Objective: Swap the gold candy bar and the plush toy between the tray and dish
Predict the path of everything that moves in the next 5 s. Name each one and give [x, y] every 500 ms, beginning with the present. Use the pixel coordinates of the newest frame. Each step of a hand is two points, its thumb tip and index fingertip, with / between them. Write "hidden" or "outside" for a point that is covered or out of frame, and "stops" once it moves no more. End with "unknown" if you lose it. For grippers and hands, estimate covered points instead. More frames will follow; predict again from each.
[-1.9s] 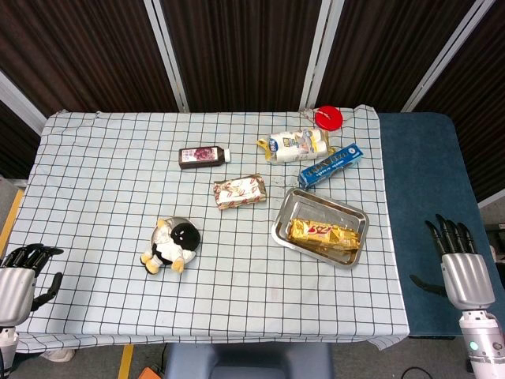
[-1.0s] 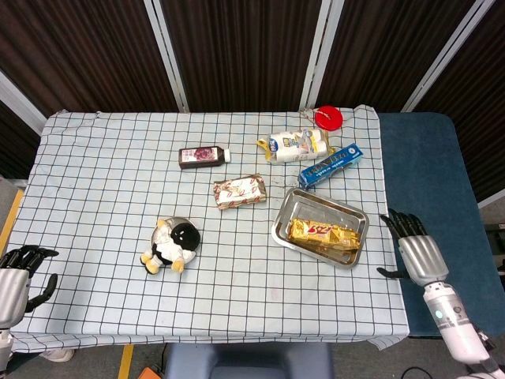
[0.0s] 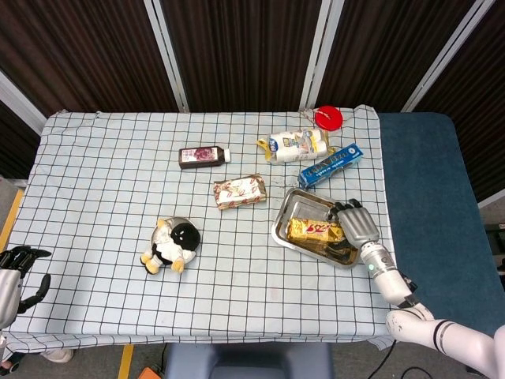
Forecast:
gold candy bar: [322, 232] [318, 231] [290, 227] [255, 223] [239, 226] stops
left robot hand: [48, 275]/[50, 253] [44, 275]/[47, 253] [47, 275]/[49, 253] [43, 274]/[46, 253] [42, 274]/[44, 253] [42, 274]/[44, 252] [62, 271]/[59, 235] [110, 259]/[113, 218] [155, 253]/[162, 214] [168, 265]/[179, 224] [171, 263]/[181, 223]
right robot hand: [329, 246]/[329, 215] [318, 243]/[321, 213] [295, 239]/[294, 209] [261, 235]/[257, 206] [247, 236]/[235, 196] [283, 238]/[270, 189] [384, 256]/[388, 202] [422, 266]/[440, 210] [425, 269]/[448, 213] stops

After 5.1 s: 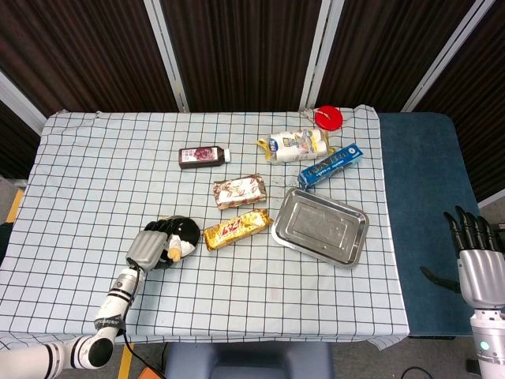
black and white plush toy: [171, 241] [168, 235] [200, 268] [234, 283] [247, 290] [259, 307] [259, 302] stops
left robot hand: [171, 261]/[181, 223] [167, 251]/[171, 219] [191, 287]/[198, 250] [223, 302]/[230, 267] [239, 312]/[251, 265] [231, 290]/[243, 253] [225, 263]/[236, 226] [236, 256]/[247, 222] [234, 250]/[244, 217] [234, 246]/[240, 221] [230, 239]/[235, 212]
right robot hand: [421, 268]/[444, 212] [421, 268]/[446, 212] [423, 269]/[454, 213] [427, 271]/[462, 215] [427, 271]/[460, 214] [424, 272]/[455, 215] [419, 276]/[448, 219] [418, 280]/[444, 221] [416, 280]/[440, 222] stops

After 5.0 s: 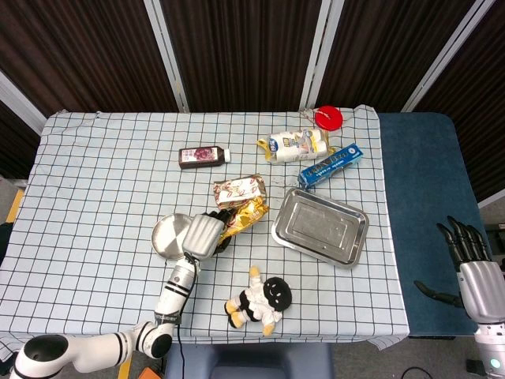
gold candy bar: [236, 223] [199, 229] [190, 230] [181, 233] stops
black and white plush toy: [259, 302] [259, 302] [259, 302] [259, 302] [259, 302] [259, 302] [259, 302] [258, 301] [257, 299] [279, 268] [338, 231]
left robot hand: [230, 239]/[235, 212] [193, 247]/[197, 219] [184, 248]/[188, 220] [174, 249]/[179, 221] [153, 253]/[160, 216] [93, 269]/[97, 230] [60, 277]/[59, 237] [57, 276]/[56, 237] [56, 277]/[55, 239] [57, 278]/[56, 241] [61, 280]/[60, 244]
right robot hand: [414, 281]/[437, 224] [413, 281]/[436, 224] [414, 281]/[435, 224] [413, 282]/[434, 225] [409, 283]/[427, 226] [375, 286]/[376, 231] [312, 292]/[289, 243] [280, 298]/[248, 257] [273, 305]/[248, 270] [288, 282]/[276, 248] [342, 248]/[342, 212]

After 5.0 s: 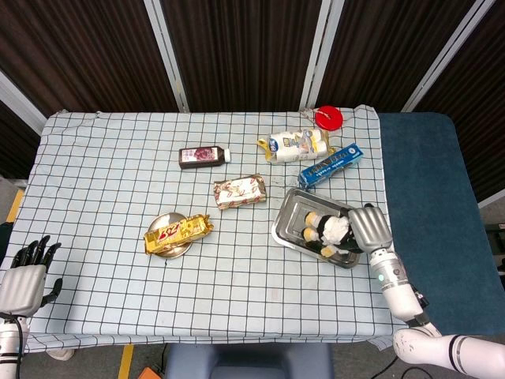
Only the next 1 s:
right robot hand: [342, 248]/[342, 212] [344, 249]/[342, 194] [377, 253]/[385, 200]

